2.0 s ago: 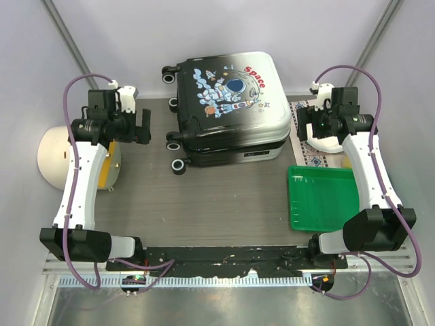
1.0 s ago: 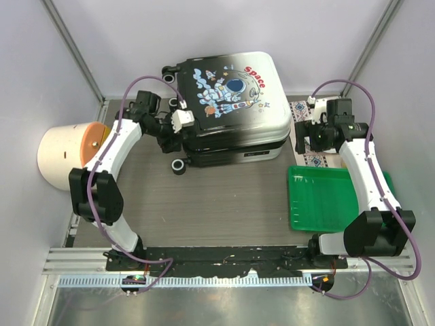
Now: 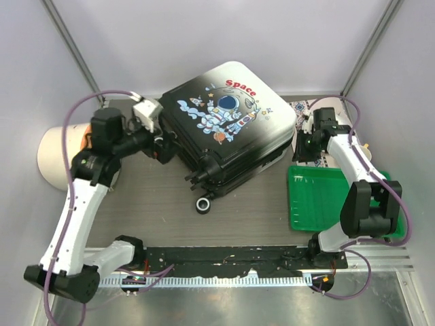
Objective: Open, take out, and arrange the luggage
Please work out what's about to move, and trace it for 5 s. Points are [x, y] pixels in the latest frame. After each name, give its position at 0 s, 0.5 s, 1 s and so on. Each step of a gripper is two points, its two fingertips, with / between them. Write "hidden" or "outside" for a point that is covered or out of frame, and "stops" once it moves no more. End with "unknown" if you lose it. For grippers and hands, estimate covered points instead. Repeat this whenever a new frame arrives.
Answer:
space-print suitcase: [226, 130] [209, 121] [209, 117] [235, 114] stops
robot's left gripper: [164, 133]/[183, 147] [116, 116]/[133, 110] [143, 120]/[151, 120] [162, 127]/[175, 128] [155, 156]/[166, 164] [166, 138]/[173, 145] [177, 141]/[181, 147] [177, 138]/[179, 141] [174, 137]/[174, 137] [173, 134]/[174, 135] [174, 131]/[175, 131]
robot's right gripper: [292, 160]/[297, 161] [273, 133]/[278, 133] [275, 120]/[283, 120] [289, 134]/[298, 134] [288, 140]/[296, 141] [288, 143]/[295, 144] [288, 147]/[296, 147] [288, 152]/[295, 152] stops

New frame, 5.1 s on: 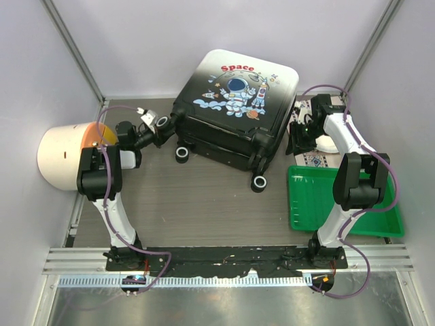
space-print suitcase: [234, 112] [234, 112] [234, 112] [234, 112] [234, 112] [234, 112] [231, 113] [217, 113] [205, 113] [205, 113] [192, 115]
robot's left gripper: [175, 131]/[175, 131] [172, 134]/[172, 134] [168, 138]/[178, 152] [168, 126]/[177, 137] [176, 134]/[177, 137] [176, 139]/[176, 139] [184, 146]/[184, 146] [203, 157]/[203, 157] [210, 164]/[210, 164] [215, 169]/[215, 169] [225, 173]/[225, 173]
robot's right gripper: [287, 154]/[294, 154] [287, 154]/[294, 154] [287, 155]/[294, 155] [287, 155]/[294, 155] [287, 155]/[294, 155] [281, 158]/[287, 159] [272, 160]/[278, 162] [252, 162]/[258, 163] [238, 163]/[241, 164] [237, 166]/[238, 166] [232, 165]/[234, 166]

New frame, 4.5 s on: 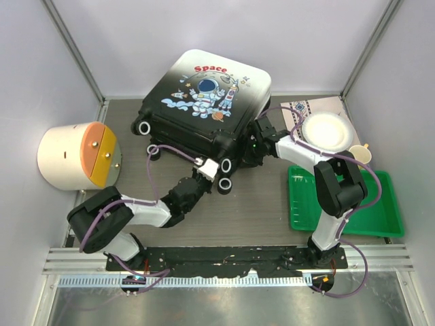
space-print suitcase: [205, 113] [192, 115] [179, 117] [177, 117] [177, 117] [181, 115] [191, 109] stops
robot's left gripper: [215, 169]/[215, 169] [226, 174]/[226, 174] [242, 182]/[247, 191] [189, 142]/[197, 151] [152, 158]/[156, 160] [195, 158]/[197, 160] [221, 148]/[230, 154] [182, 152]/[199, 162] [165, 158]/[186, 163] [125, 134]/[152, 135] [125, 144]/[150, 146]
robot's right gripper: [236, 166]/[238, 166] [232, 165]/[233, 166] [220, 155]/[223, 155] [231, 143]/[235, 142] [226, 146]/[228, 146] [237, 130]/[241, 130] [270, 121]/[281, 122] [248, 153]/[262, 149] [228, 155]/[244, 149] [223, 155]/[241, 150] [226, 158]/[245, 153]

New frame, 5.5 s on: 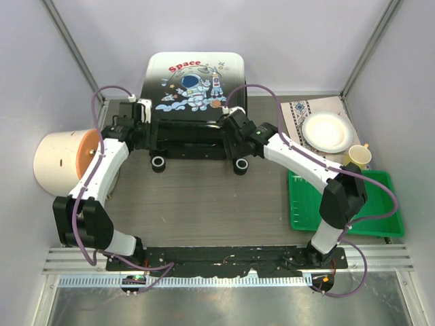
space-print suitcase: [194, 107] [198, 106] [201, 108] stops
robot's left gripper: [136, 143]/[152, 144] [151, 145]/[162, 143] [156, 149]/[167, 144] [160, 149]/[170, 144] stops
robot's right gripper: [231, 153]/[243, 150] [237, 145]/[253, 141] [261, 148]/[274, 145] [257, 151]/[262, 151] [250, 148]/[252, 149] [244, 151]/[246, 152] [257, 147]/[261, 147] [247, 162]/[256, 157] [242, 153]/[252, 149] [245, 148]/[247, 147] [251, 148]/[253, 148]

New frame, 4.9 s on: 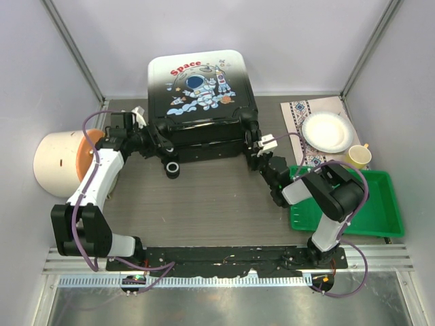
space-print suitcase: [203, 108] [201, 108] [192, 108] [182, 110] [170, 115] [170, 115] [177, 122] [180, 126] stops
robot's left gripper: [162, 151]/[171, 145] [156, 151]/[165, 145] [139, 142]/[150, 137] [172, 135]/[192, 142] [179, 152]/[198, 158] [191, 156]/[197, 159] [196, 164]/[204, 173] [186, 172]/[193, 180] [179, 172]/[186, 180] stops
robot's right gripper: [249, 149]/[251, 148] [264, 134]/[266, 133] [249, 129]/[251, 128] [236, 138]/[238, 137] [213, 156]/[215, 154] [216, 155]/[218, 153] [232, 159]/[234, 157] [254, 148]/[255, 147] [275, 110]/[283, 106] [232, 152]/[236, 145] [226, 159]/[229, 155]

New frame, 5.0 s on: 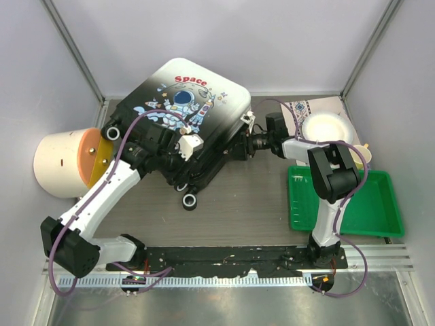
space-print suitcase: [179, 126] [179, 126] [179, 124] [195, 120] [205, 123] [209, 125] [209, 125] [209, 125] [207, 125] [204, 125] [202, 125]
robot's left gripper: [180, 172]/[187, 180] [179, 172]/[186, 180] [174, 171]/[182, 178] [154, 161]/[166, 169] [136, 152]/[159, 157] [149, 160]/[164, 146] [147, 167]/[156, 146] [150, 162]/[153, 150] [138, 153]/[142, 140] [137, 154]/[142, 142] [118, 151]/[132, 133]
robot's right gripper: [226, 159]/[229, 156] [236, 151]/[237, 150] [254, 112]/[256, 110] [267, 138]/[269, 137] [241, 169]/[243, 167] [269, 164]/[270, 162] [267, 168]/[268, 166] [266, 169]/[268, 167] [259, 170]/[261, 169] [270, 151]/[271, 149] [260, 141]/[261, 139]

